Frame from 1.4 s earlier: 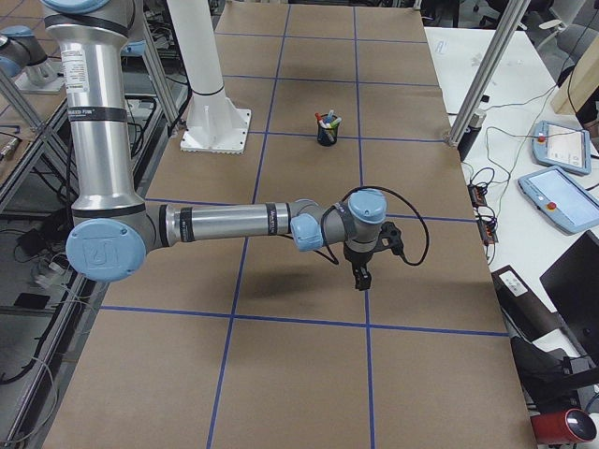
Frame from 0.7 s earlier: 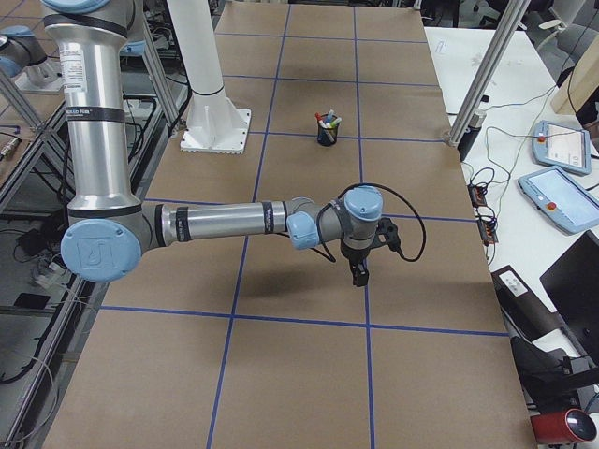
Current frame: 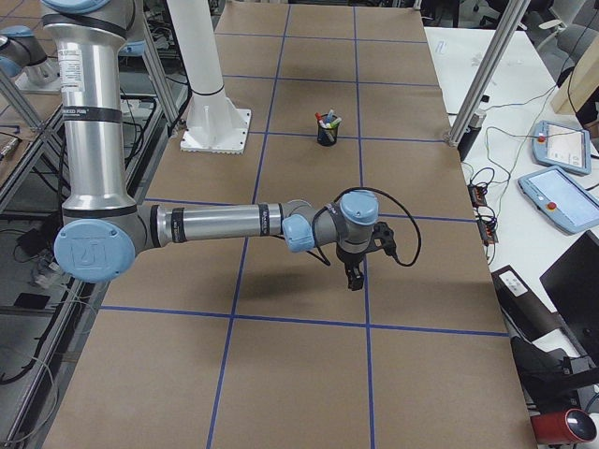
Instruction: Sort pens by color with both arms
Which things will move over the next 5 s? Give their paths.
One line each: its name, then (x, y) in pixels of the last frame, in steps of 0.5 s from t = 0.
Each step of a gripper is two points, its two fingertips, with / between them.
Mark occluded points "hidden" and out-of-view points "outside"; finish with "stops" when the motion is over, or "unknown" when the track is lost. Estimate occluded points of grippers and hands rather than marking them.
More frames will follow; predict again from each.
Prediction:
robot's left gripper: outside/(365, 2) outside/(365, 3) outside/(366, 4) (365, 10)/(365, 16) (361, 18)/(361, 23) (360, 18)/(361, 24) (357, 19)/(356, 25) (356, 19)/(354, 25) stops
robot's right gripper: (342, 259)/(351, 286) (341, 262)/(350, 289) (341, 263)/(349, 291) (342, 261)/(349, 289) (342, 248)/(347, 275) (342, 227)/(345, 253) (341, 197)/(343, 221) (339, 168)/(340, 191) (335, 142)/(335, 163) (331, 121)/(330, 140) (331, 103)/(329, 121)

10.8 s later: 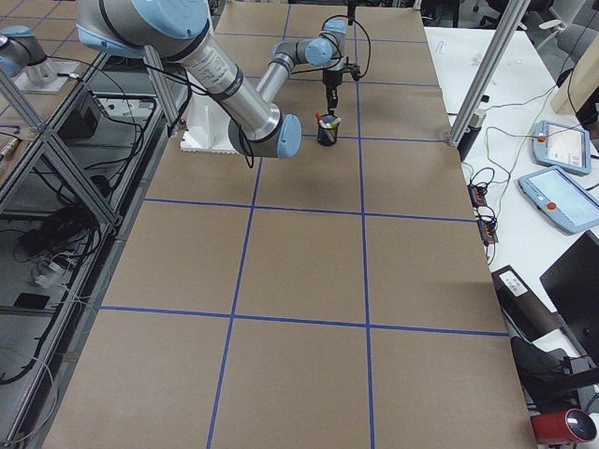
blue marker pen: (328, 124) (328, 124) (328, 124) (328, 122) (329, 118) (331, 111) (342, 105) (352, 103) (361, 117) (370, 131) (377, 143)
robot's right gripper: (330, 112)/(331, 116) (330, 112)/(331, 115) (331, 112)/(332, 114) (331, 111)/(332, 113) (332, 105)/(332, 107) (335, 97)/(336, 99) (343, 89)/(343, 91) (358, 85)/(359, 88) (371, 105)/(372, 108) (376, 118)/(377, 121) (378, 128)/(378, 131)

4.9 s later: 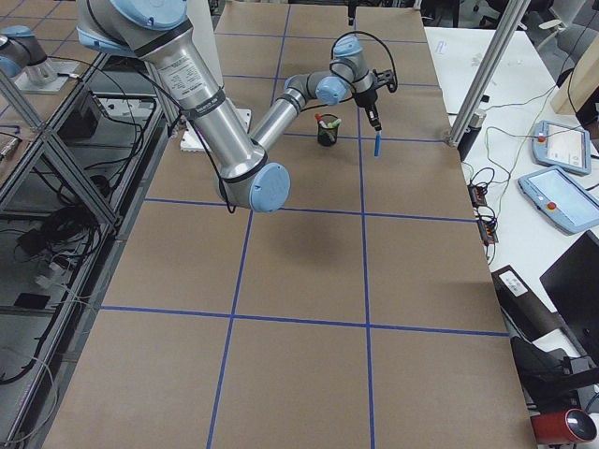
robot's right gripper: (378, 127)/(379, 130) (377, 129)/(377, 132) (370, 132)/(370, 136) (368, 133)/(368, 137) (369, 135)/(369, 139) (373, 134)/(372, 138) (373, 134)/(373, 138) (365, 133)/(365, 137) (361, 138)/(361, 142) (360, 139)/(359, 143) (359, 132)/(358, 143)

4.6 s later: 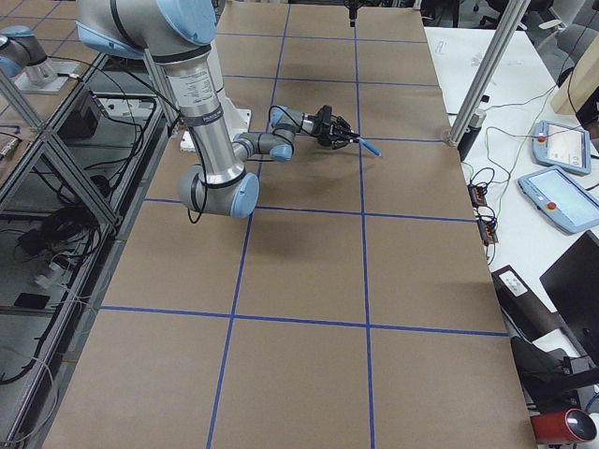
robot's left gripper: (354, 19)/(352, 27) (355, 19)/(352, 27) (356, 20)/(354, 27) (364, 18)/(362, 25) (372, 14)/(373, 21) (362, 35)/(366, 41) (347, 59)/(353, 65) (339, 80)/(346, 87) (325, 99)/(331, 107) (313, 110)/(318, 118) (313, 114)/(316, 120)
robot's right gripper: (360, 138)/(359, 142) (359, 127)/(357, 143) (366, 114)/(366, 134) (384, 111)/(385, 132) (385, 125)/(387, 145) (368, 153)/(372, 172) (356, 167)/(361, 186) stops

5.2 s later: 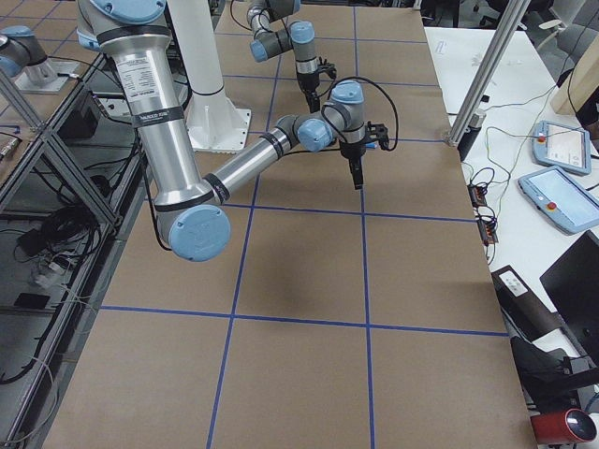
red-capped white marker: (323, 126) (323, 126) (323, 126) (323, 124) (324, 120) (325, 117) (329, 110) (335, 103) (342, 97) (364, 104) (370, 112)
robot's left gripper: (313, 115)/(316, 120) (315, 115)/(317, 119) (316, 116)/(317, 119) (316, 116)/(317, 118) (317, 115)/(318, 117) (317, 106)/(318, 107) (314, 94)/(315, 96) (316, 89)/(317, 90) (333, 85)/(334, 86) (351, 95)/(352, 96) (362, 105)/(363, 106)

